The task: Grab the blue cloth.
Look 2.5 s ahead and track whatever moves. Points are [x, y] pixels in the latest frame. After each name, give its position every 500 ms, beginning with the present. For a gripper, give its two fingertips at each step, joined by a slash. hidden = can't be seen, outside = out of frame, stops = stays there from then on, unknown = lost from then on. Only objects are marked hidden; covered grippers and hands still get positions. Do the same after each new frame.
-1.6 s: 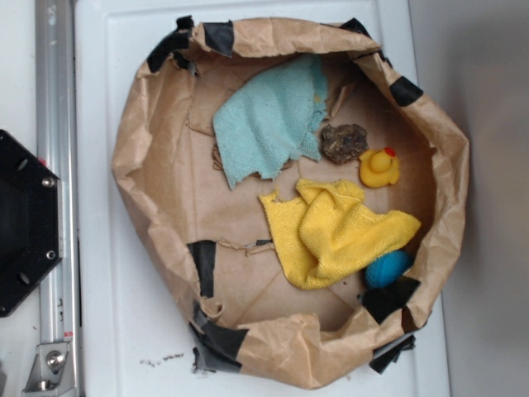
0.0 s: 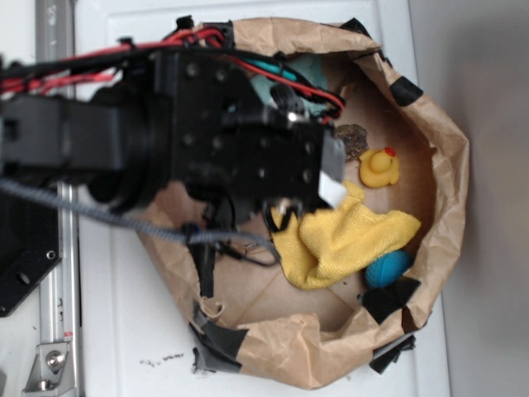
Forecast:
light blue cloth: [269, 118] hidden hidden [291, 103] [294, 100] [288, 91]
brown rock: [344, 143] [344, 143] [344, 143] [351, 141] [355, 141] [356, 140]
black robot gripper: [279, 126]/[274, 203] [279, 109]/[274, 184] [279, 93]/[274, 165] [303, 82]/[299, 140] [313, 89]/[311, 119] [302, 84]/[300, 102]

